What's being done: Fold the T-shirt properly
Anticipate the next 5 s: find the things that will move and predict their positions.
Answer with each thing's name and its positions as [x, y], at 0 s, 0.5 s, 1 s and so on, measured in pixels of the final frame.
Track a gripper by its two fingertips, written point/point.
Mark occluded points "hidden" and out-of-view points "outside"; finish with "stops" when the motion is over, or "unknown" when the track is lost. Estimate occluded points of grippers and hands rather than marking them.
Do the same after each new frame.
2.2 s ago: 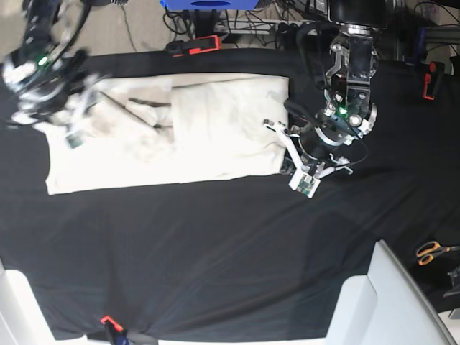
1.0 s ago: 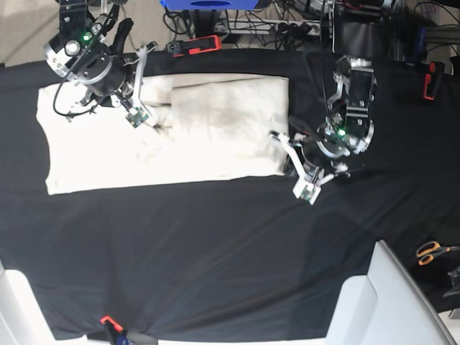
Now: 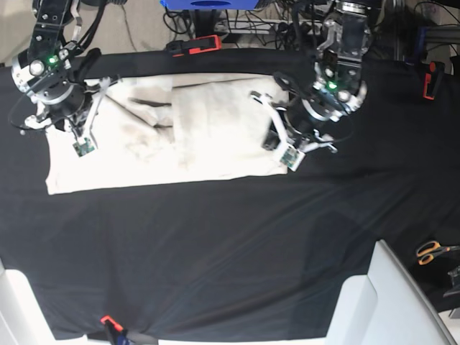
white T-shirt: [165, 132] [165, 132] [165, 132] [165, 132] [165, 132] [165, 132] [165, 132] [165, 132] [165, 131] [165, 130] [137, 137]
robot's left gripper: [266, 148]/[266, 148] [166, 148]/[166, 148] [180, 126]/[179, 126] [173, 116]/[173, 116] [255, 170]/[255, 170] [367, 115]/[366, 115] [379, 113]/[379, 113] stops
robot's right gripper: [90, 132]/[89, 133] [63, 127]/[62, 127] [53, 123]/[51, 124] [55, 130]/[54, 131] [26, 154]/[25, 154] [33, 156]/[10, 140] [47, 156]/[32, 137] [76, 158]/[61, 143] [78, 149]/[69, 140] [84, 141]/[80, 138] [46, 163]/[44, 162]

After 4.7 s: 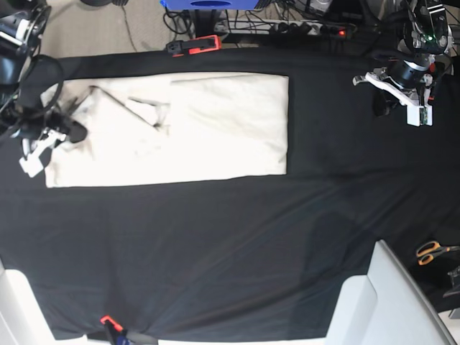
white T-shirt: [165, 130] [119, 141] [139, 139] [142, 142] [149, 140] [155, 139] [161, 137] stops
robot's right gripper: [82, 140]/[80, 139] [28, 172]/[27, 170] [77, 163]/[74, 163] [101, 177]/[98, 178] [141, 155]/[138, 156] [170, 147]/[167, 148] [177, 148]/[174, 149] [184, 151]/[181, 152] [184, 145]/[181, 146] [203, 138]/[187, 144] [253, 118]/[221, 135]

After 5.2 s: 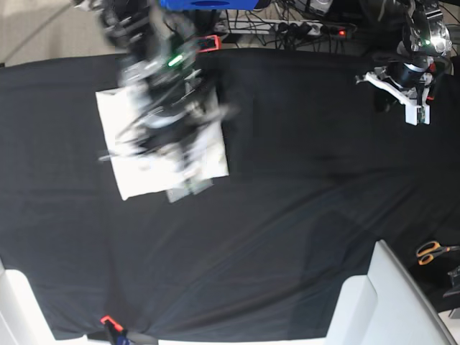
white T-shirt: [162, 136] [163, 135] [164, 134] [169, 133] stops
robot's left gripper: [379, 110]/[379, 110] [381, 121]/[381, 121] [381, 120]/[381, 120] [381, 120]/[381, 120] [389, 121]/[388, 121] [387, 126]/[387, 126] [323, 129]/[304, 127] [276, 128]/[253, 128] [237, 125]/[214, 126] [221, 136]/[196, 133] [199, 139]/[172, 134]
robot's right gripper: [190, 165]/[174, 171] [132, 146]/[131, 146] [181, 154]/[181, 154] [217, 152]/[216, 153] [185, 113]/[185, 113] [207, 104]/[207, 104] [151, 126]/[151, 126] [99, 127]/[98, 127] stops

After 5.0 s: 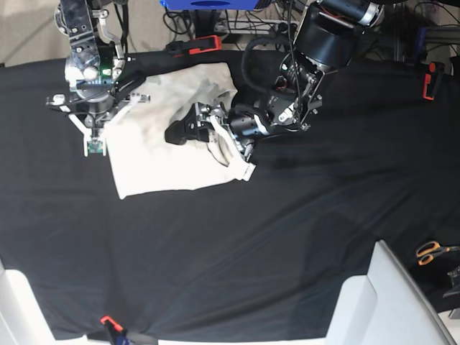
white T-shirt: [171, 133] [170, 133] [185, 139] [198, 146] [210, 152] [194, 152] [190, 148] [189, 154] [189, 169] stops
robot's left gripper: [199, 139]/[172, 133] [187, 134]/[184, 133] [196, 148]/[193, 147] [225, 155]/[223, 152] [225, 178]/[225, 173] [190, 176]/[190, 171] [180, 168]/[181, 163] [179, 174]/[181, 169] [191, 209]/[199, 172] [189, 256]/[197, 215] [193, 187]/[193, 187]
robot's right gripper: [101, 126]/[101, 126] [100, 125]/[100, 125] [84, 126]/[83, 126] stops

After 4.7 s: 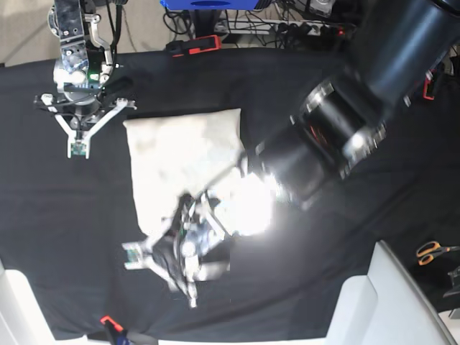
robot's left gripper: [178, 262]/[176, 236] [190, 165]/[189, 164] [202, 149]/[202, 148] [223, 129]/[222, 128] [221, 137]/[220, 137] [246, 125]/[245, 124] [344, 127]/[343, 127] [348, 112]/[347, 111] [348, 113]/[347, 113] [333, 133]/[332, 132] [222, 149]/[222, 148]
robot's right gripper: [87, 127]/[86, 127] [85, 128]/[84, 128] [86, 127]/[86, 127] [86, 128]/[86, 128] [86, 128]/[86, 128] [87, 135]/[87, 135] [137, 155]/[137, 155] [150, 139]/[149, 139] [142, 131]/[142, 131] [142, 144]/[142, 144] [143, 149]/[142, 149]

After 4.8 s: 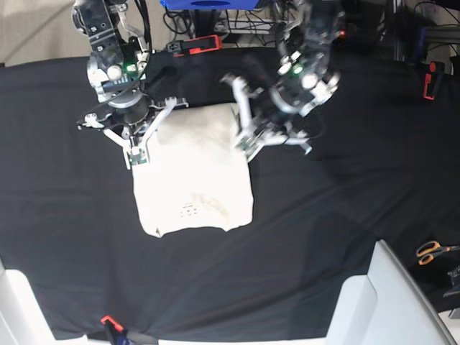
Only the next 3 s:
robot's left gripper: [245, 139]/[244, 138] [225, 127]/[224, 126] [243, 133]/[242, 133] [284, 73]/[284, 73] [283, 4]/[283, 3] outside [291, 2]/[290, 2]
robot's right gripper: [143, 146]/[143, 146] [144, 133]/[144, 133] [148, 122]/[148, 122] [86, 87]/[85, 87] [88, 20]/[87, 20] outside outside

